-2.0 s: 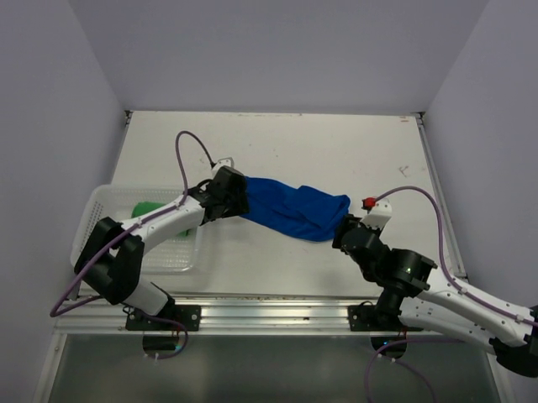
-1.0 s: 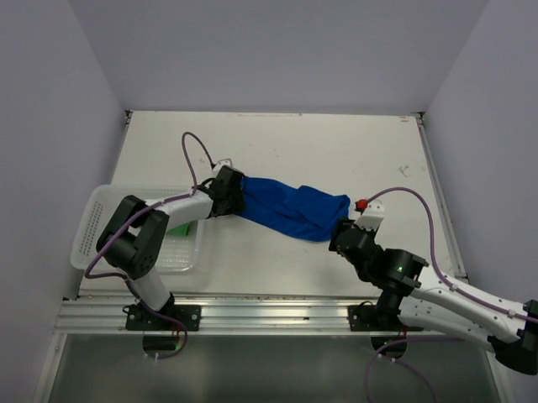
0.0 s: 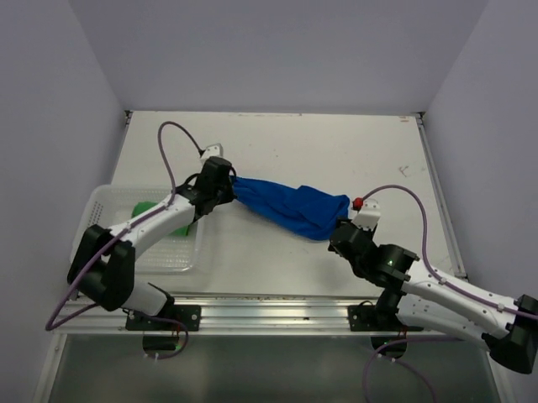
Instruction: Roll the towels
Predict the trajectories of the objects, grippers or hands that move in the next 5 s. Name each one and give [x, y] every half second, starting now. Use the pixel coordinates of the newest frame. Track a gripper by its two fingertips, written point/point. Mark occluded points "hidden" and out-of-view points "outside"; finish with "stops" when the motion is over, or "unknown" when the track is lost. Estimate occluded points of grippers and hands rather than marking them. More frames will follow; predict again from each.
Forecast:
blue towel: [293, 207] [282, 210] [274, 212] [272, 212] [271, 207] [271, 202] [276, 202] [287, 189] [295, 182] [274, 215] [279, 217]
robot's left gripper: [231, 192]/[231, 192] [220, 188]/[220, 188] [218, 187]/[218, 187] [217, 188]/[217, 188] [217, 189]/[217, 189] [219, 172]/[219, 172] [220, 185]/[220, 185] [197, 147]/[197, 147] [204, 152]/[204, 152] [208, 191]/[208, 191] [201, 192]/[201, 192]
robot's right gripper: [333, 234]/[351, 236] [334, 237]/[346, 242] [323, 237]/[333, 243] [320, 231]/[329, 237] [323, 228]/[323, 228] [343, 179]/[343, 179] [342, 175]/[342, 175] [371, 149]/[371, 149] [370, 150]/[370, 150] [332, 213]/[343, 211] [350, 215]/[358, 217]

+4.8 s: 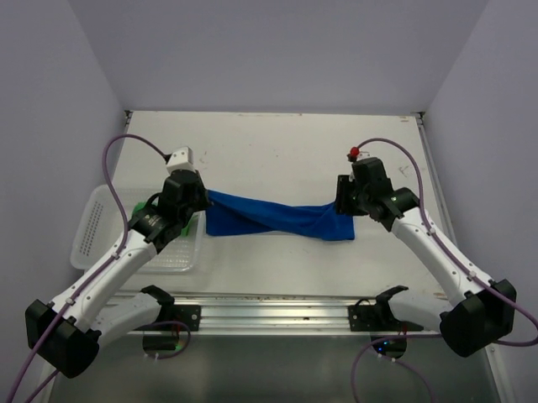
robot's left gripper: [206, 191]/[206, 191] [199, 193]/[199, 193] [200, 193]/[200, 193] [202, 193]/[202, 193] [214, 195]/[214, 195] [213, 201]/[213, 201] [213, 203]/[213, 203] [214, 204]/[214, 204] stops
robot's right gripper: [335, 207]/[346, 207] [350, 226]/[358, 230] [341, 231]/[348, 235] [351, 225]/[352, 225] [325, 193]/[325, 193] [301, 215]/[312, 211] [323, 197]/[333, 199] [323, 214]/[328, 220] [318, 207]/[323, 213] [316, 208]/[321, 215] [314, 212]/[320, 219]

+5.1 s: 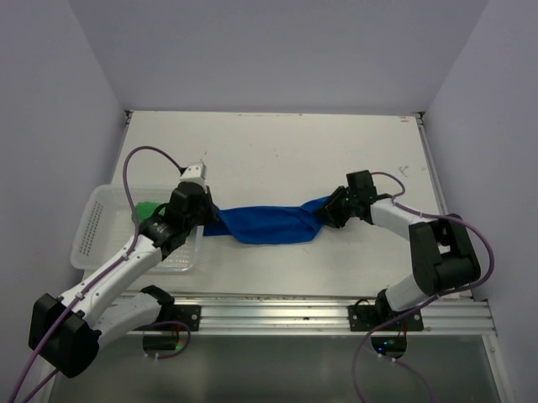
blue towel: [272, 223] [272, 224] [272, 224] [275, 221] [282, 215] [288, 208] [292, 200] [298, 196] [301, 183] [296, 196] [293, 201]
robot's left gripper: [216, 208]/[216, 208] [216, 209]/[216, 209] [216, 209]/[216, 209] [216, 209]/[216, 209] [216, 209]/[216, 209] [199, 179]/[199, 179] [196, 177]/[196, 177] [200, 169]/[200, 169] [199, 161]/[199, 161] [196, 188]/[196, 188] [196, 189]/[196, 189]
robot's right gripper: [313, 213]/[319, 220] [313, 216]/[317, 221] [315, 216]/[316, 217] [319, 212]/[319, 212] [327, 197]/[327, 197] [382, 182]/[382, 182] [392, 184]/[392, 184] [400, 173]/[400, 173] [402, 166]/[402, 166] [367, 203]/[367, 203] [354, 233]/[357, 236]

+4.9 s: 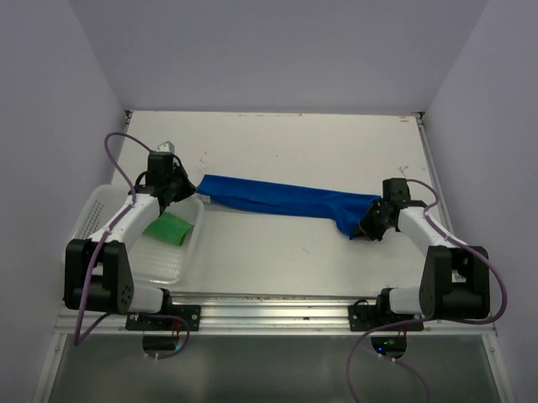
blue towel: [293, 201] [293, 201] [293, 201] [293, 196] [292, 167] [290, 138] [286, 158] [284, 173] [283, 172] [283, 168] [283, 166]
robot's left gripper: [195, 189]/[195, 189] [196, 189]/[196, 189] [197, 189]/[197, 189] [198, 190]/[198, 190] [204, 154]/[204, 154] [194, 96]/[194, 96] [191, 152]/[191, 152] [191, 179]/[191, 179] [189, 166]/[189, 166] [194, 147]/[194, 147] [198, 143]/[198, 143]
robot's right gripper: [352, 233]/[355, 235] [357, 235]/[359, 237] [354, 238]/[359, 241] [357, 237]/[357, 237] [385, 170]/[385, 170] [393, 113]/[393, 113] [380, 160]/[380, 160] [371, 200]/[371, 200] [373, 197]/[373, 197] [376, 169]/[376, 169] [371, 165]/[371, 165]

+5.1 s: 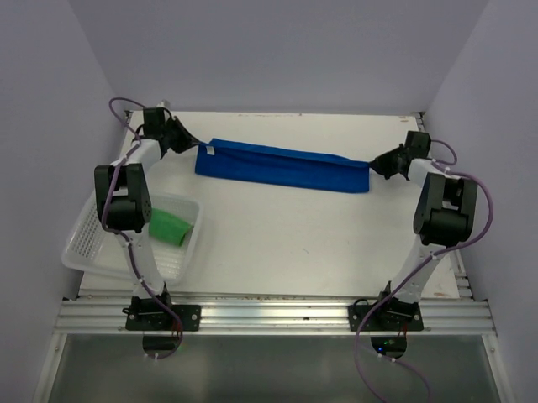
blue towel: [282, 166] [282, 165] [282, 165] [282, 165] [282, 165] [283, 165] [284, 166] [304, 173] [330, 183] [322, 179] [312, 175]
robot's left gripper: [199, 142]/[199, 142] [200, 140]/[200, 140] [200, 142]/[206, 137] [195, 137]/[204, 130] [180, 143]/[201, 132] [177, 165]/[198, 153] [173, 164]/[195, 153] [181, 162]/[205, 153] [198, 161]/[222, 156] stops
robot's right gripper: [370, 165]/[370, 165] [367, 162]/[367, 162] [366, 155]/[369, 161] [367, 153]/[374, 165] [359, 168]/[370, 178] [356, 177]/[367, 183] [363, 182]/[365, 182] [390, 191]/[390, 191] [417, 194]/[418, 194] [375, 172]/[375, 172] [326, 137]/[326, 137]

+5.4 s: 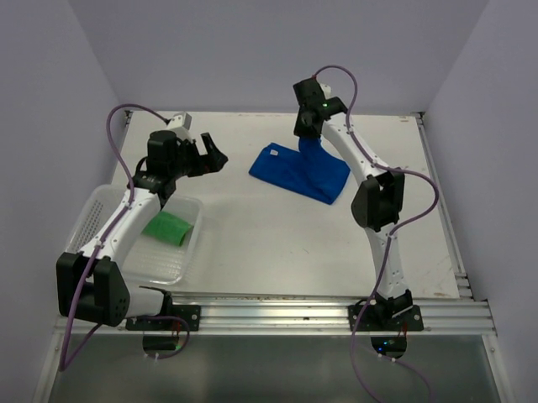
blue towel: [304, 171] [299, 171] [294, 172] [289, 172] [287, 172] stops
robot's right gripper: [304, 136]/[304, 136] [283, 144]/[283, 144] [274, 147]/[274, 147] [264, 153]/[266, 154] [248, 158]/[260, 162] [238, 154]/[249, 158] [244, 145]/[256, 148] [258, 146]/[271, 150] [261, 157]/[274, 161] [260, 149]/[273, 154] [258, 140]/[272, 145]

